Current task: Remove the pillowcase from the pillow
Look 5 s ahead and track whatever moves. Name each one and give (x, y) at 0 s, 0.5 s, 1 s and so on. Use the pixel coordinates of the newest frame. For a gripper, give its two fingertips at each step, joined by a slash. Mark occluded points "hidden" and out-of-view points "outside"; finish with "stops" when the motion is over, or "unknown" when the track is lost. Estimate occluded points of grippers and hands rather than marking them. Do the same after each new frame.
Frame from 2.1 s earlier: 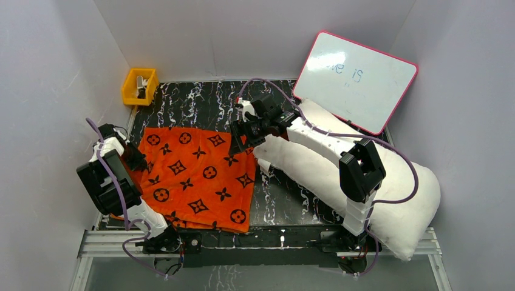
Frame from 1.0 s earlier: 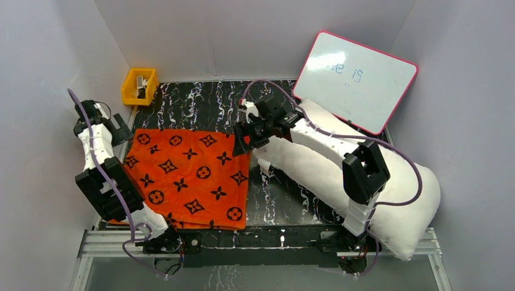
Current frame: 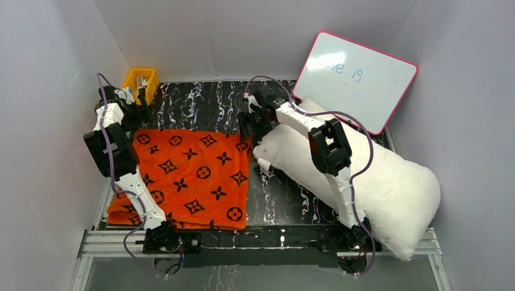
orange patterned pillowcase: (184, 179) (184, 179) (184, 179) (190, 173) (200, 163) (209, 154) (209, 154) (209, 153) (203, 140) (188, 110) (192, 119)
robot's left gripper: (139, 128)/(155, 122) (128, 114)/(146, 108) (124, 111)/(143, 105) (123, 115)/(142, 109) (132, 123)/(149, 116) (148, 120)/(162, 114) (154, 117)/(164, 112) (155, 120)/(161, 117) (156, 120)/(156, 120) (124, 75)/(124, 75) (130, 90)/(130, 90)
robot's right gripper: (240, 141)/(256, 137) (242, 142)/(255, 139) (243, 137)/(252, 136) (244, 136)/(244, 136) (258, 102)/(258, 102) (256, 111)/(256, 111) (256, 112)/(256, 112) (256, 111)/(256, 111) (254, 109)/(254, 109) (246, 91)/(246, 91) (247, 78)/(247, 78)

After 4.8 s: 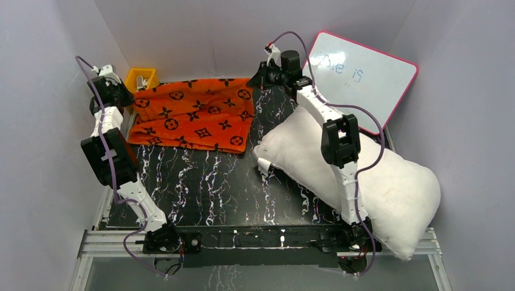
orange patterned pillowcase: (193, 115) (189, 128) (184, 137) (177, 144) (174, 146) (170, 146) (176, 148) (176, 148) (179, 145) (193, 136) (207, 130)
robot's left gripper: (132, 95)/(132, 95) (130, 112)/(130, 112) (122, 107)/(122, 107) (121, 107)/(121, 107) (119, 105)/(119, 105) (118, 103)/(118, 103) (118, 102)/(118, 102) (119, 101)/(119, 101) (122, 108)/(122, 108) (149, 114)/(153, 113) (129, 102)/(142, 92)
robot's right gripper: (248, 83)/(248, 83) (242, 116)/(242, 116) (239, 155)/(239, 155) (226, 178)/(227, 177) (212, 185)/(213, 184) (205, 180)/(215, 167) (220, 151)/(233, 145) (225, 163)/(235, 160) (235, 150)/(235, 150) (265, 111)/(267, 111) (270, 110)/(278, 112)

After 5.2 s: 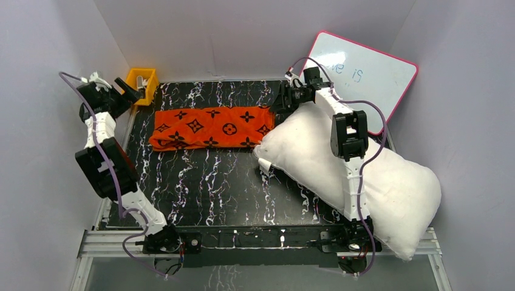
robot's left gripper: (131, 105)/(143, 95) (167, 139)/(173, 129) (165, 135)/(172, 124) (167, 134)/(175, 124) (167, 124)/(173, 114) (168, 122)/(174, 111) (171, 124)/(176, 113) (171, 122)/(176, 110) (167, 122)/(173, 107) (162, 141)/(161, 123) (165, 141)/(160, 123)
robot's right gripper: (269, 109)/(277, 111) (267, 109)/(275, 110) (252, 121)/(261, 121) (228, 142)/(238, 136) (190, 145)/(198, 130) (176, 157)/(180, 139) (167, 141)/(174, 123) (166, 133)/(170, 124) (170, 124)/(170, 124) (179, 113)/(179, 113) (180, 113)/(180, 113)

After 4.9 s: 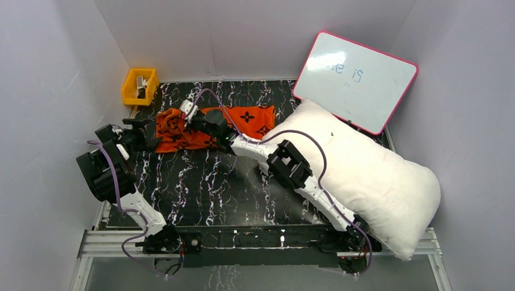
robot's left gripper: (162, 137)/(157, 119) (168, 122)/(164, 105) (166, 130)/(164, 111) (166, 127)/(165, 108) (170, 123)/(169, 105) (162, 107)/(161, 89) (155, 105)/(158, 88) (161, 117)/(164, 99) (174, 113)/(175, 93) (180, 108)/(181, 103) (179, 101)/(179, 101)
robot's right gripper: (180, 113)/(180, 113) (178, 111)/(178, 111) (178, 111)/(178, 111) (178, 111)/(178, 111) (178, 111)/(178, 111) (177, 113)/(177, 113) (176, 115)/(176, 115) (180, 110)/(180, 110) (179, 106)/(179, 106) (178, 108)/(178, 108) (232, 90)/(245, 84)

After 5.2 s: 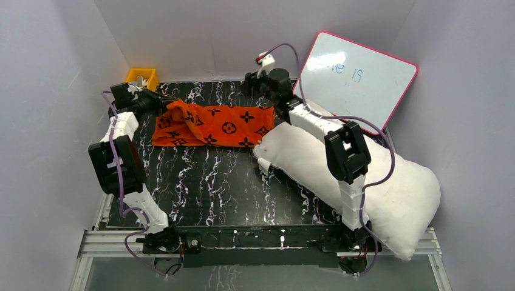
robot's left gripper: (178, 100)/(178, 100) (175, 90)/(175, 90) (175, 82)/(175, 82) (178, 95)/(178, 95) (177, 86)/(177, 86) (176, 84)/(176, 84) (186, 100)/(186, 100) (173, 110)/(173, 110) (170, 136)/(171, 135) (160, 131)/(166, 118) (163, 122)/(169, 110)
robot's right gripper: (238, 86)/(251, 81) (237, 113)/(249, 112) (238, 124)/(251, 123) (231, 130)/(244, 126) (173, 139)/(182, 127) (177, 130)/(187, 117) (179, 116)/(192, 103) (192, 139)/(200, 125) (218, 103)/(230, 91) (235, 121)/(249, 113) (238, 118)/(252, 111)

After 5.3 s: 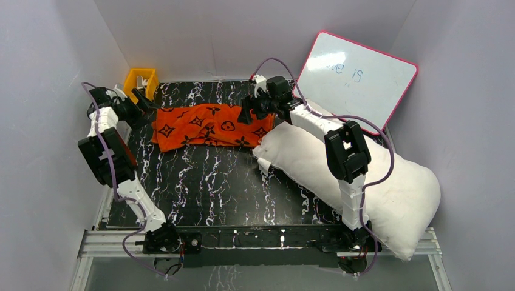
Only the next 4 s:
orange patterned pillowcase: (212, 126) (212, 126) (212, 126) (211, 125) (211, 125) (211, 124) (207, 124) (204, 130) (204, 135)
robot's left gripper: (151, 120)/(161, 108) (164, 127)/(172, 115) (171, 126)/(176, 114) (163, 118)/(170, 106) (161, 142)/(170, 127) (195, 165)/(205, 153) (195, 154)/(210, 144) (181, 117)/(197, 109) (180, 137)/(195, 129)
robot's right gripper: (238, 119)/(252, 112) (238, 121)/(251, 113) (238, 121)/(251, 114) (231, 128)/(245, 119) (232, 129)/(248, 122) (233, 114)/(248, 111) (230, 112)/(244, 109) (217, 109)/(233, 107) (224, 120)/(239, 123)

